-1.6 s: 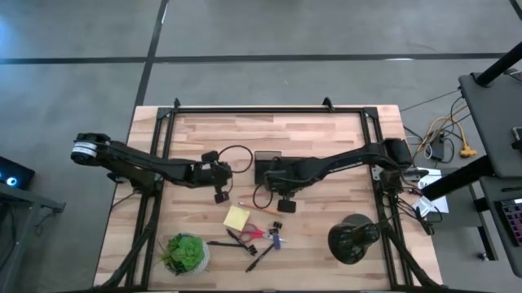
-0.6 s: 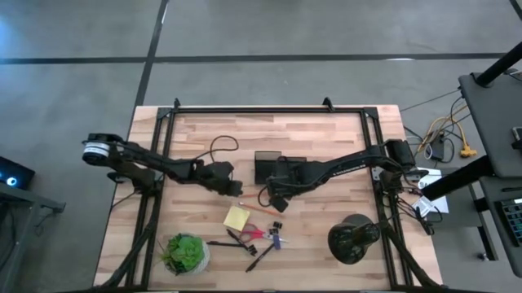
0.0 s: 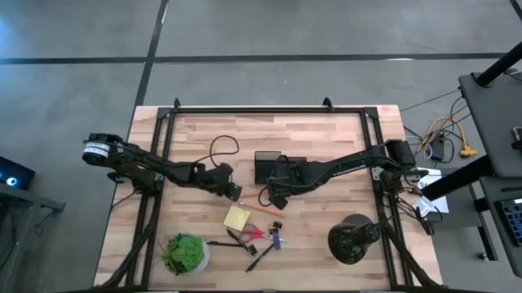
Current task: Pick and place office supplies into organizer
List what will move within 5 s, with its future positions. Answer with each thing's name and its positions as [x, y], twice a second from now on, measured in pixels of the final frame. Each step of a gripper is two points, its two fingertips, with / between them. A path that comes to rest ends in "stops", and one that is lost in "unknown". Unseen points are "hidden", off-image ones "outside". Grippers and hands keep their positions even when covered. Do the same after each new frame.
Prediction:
orange pencil: [262, 195] [262, 194] [262, 193] [262, 194] [262, 195] [262, 197] [263, 198] [263, 198] [263, 199] [270, 182] [279, 163]
robot's left gripper: [240, 192]/[240, 192] [242, 196]/[242, 196] [242, 197]/[242, 197] [241, 195]/[241, 195] [241, 194]/[241, 194] [241, 194]/[241, 194] [241, 194]/[241, 194] [242, 194]/[242, 194] [242, 194]/[242, 194] [244, 184]/[244, 184] [232, 170]/[232, 170]
robot's right gripper: [283, 185]/[284, 184] [283, 185]/[284, 183] [291, 186]/[291, 184] [289, 193]/[289, 185] [289, 198]/[289, 189] [284, 202]/[284, 194] [284, 205]/[285, 198] [284, 205]/[284, 201] [284, 204]/[284, 203] [286, 191]/[286, 191] [304, 158]/[304, 157]

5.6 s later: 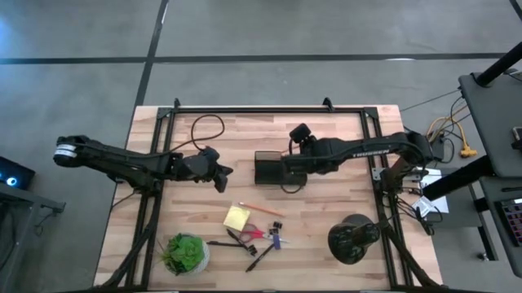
robot's left gripper: [232, 169]/[232, 169] [232, 169]/[232, 169] [232, 169]/[232, 169] [232, 168]/[232, 168] [233, 176]/[233, 176] [238, 192]/[238, 192] stops
robot's right gripper: [308, 142]/[308, 141] [300, 140]/[299, 140] [295, 141]/[294, 140] [294, 145]/[290, 141] [303, 152]/[302, 143] [299, 191]/[302, 184] [299, 212]/[303, 206] [289, 216]/[293, 211] [284, 217]/[287, 213] [283, 220]/[284, 220] [283, 217]/[283, 217]

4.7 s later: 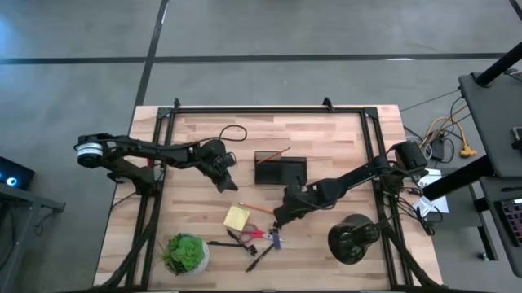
orange pencil: [261, 209] [261, 209] [259, 209] [258, 207] [258, 206] [258, 206] [258, 206] [258, 206] [258, 201] [260, 174] [257, 154]
robot's left gripper: [238, 189]/[238, 189] [237, 191]/[237, 191] [238, 191]/[238, 191] [240, 191]/[240, 191] [236, 192]/[236, 194] [236, 196]/[235, 202] [240, 196]/[239, 201] [239, 200]/[239, 201] [240, 197]/[240, 198] [238, 167]/[238, 167] [227, 139]/[227, 139]
robot's right gripper: [284, 217]/[284, 217] [283, 217]/[283, 217] [282, 217]/[282, 217] [282, 215]/[282, 215] [281, 215]/[282, 215] [281, 215]/[281, 215] [281, 215]/[281, 215] [281, 215]/[281, 215] [279, 213]/[279, 213] [298, 183]/[299, 182] [303, 177]/[304, 177]

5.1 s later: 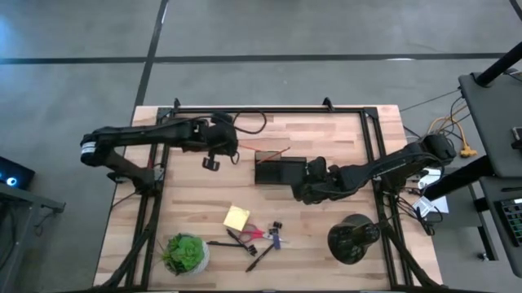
orange pencil: [257, 150] [263, 157] stops
robot's left gripper: [228, 141]/[228, 141] [235, 147]/[235, 147] [244, 145]/[243, 147] [238, 151]/[236, 155] [231, 186]/[231, 190] [231, 206]/[232, 209] [224, 215]/[222, 220] [223, 218]/[222, 223] [226, 217]/[224, 222] [228, 218]/[227, 223] [236, 220]/[235, 225]
robot's right gripper: [303, 177]/[304, 177] [303, 177]/[304, 177] [303, 178]/[304, 177] [303, 178]/[304, 178] [298, 189]/[298, 188] [273, 210]/[277, 208] [255, 214]/[262, 212] [238, 225]/[245, 224] [243, 220]/[251, 218] stops

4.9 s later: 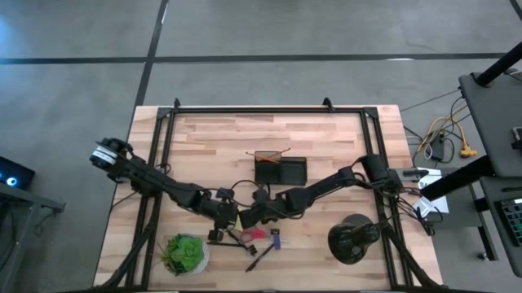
yellow sticky note pad: [239, 219] [240, 217] [241, 216] [242, 209] [243, 199] [257, 191] [289, 190] hidden hidden hidden hidden
robot's left gripper: [236, 220]/[235, 225] [237, 219]/[236, 223] [240, 215]/[238, 219] [239, 214]/[239, 218] [237, 210]/[237, 214] [235, 188]/[235, 193] stops
robot's right gripper: [243, 220]/[251, 218] [243, 216]/[250, 215] [245, 213]/[250, 212] [246, 208]/[249, 208] [245, 201]/[245, 201] [259, 188]/[259, 188] [298, 191]/[298, 191] [296, 169]/[297, 169] [291, 169]/[291, 169] [302, 168]/[302, 168] [292, 185]/[293, 185]

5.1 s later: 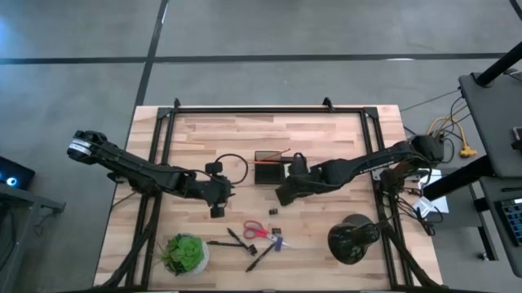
robot's left gripper: [235, 188]/[235, 193] [231, 201]/[232, 205] stops
robot's right gripper: [288, 191]/[290, 190] [281, 214]/[284, 207] [275, 215]/[277, 209] [267, 215]/[269, 209] [270, 214]/[271, 209] [270, 212]/[271, 209] [270, 209]/[270, 209] [263, 187]/[263, 187] [266, 175]/[266, 175] [274, 175]/[274, 175] [270, 186]/[274, 182]

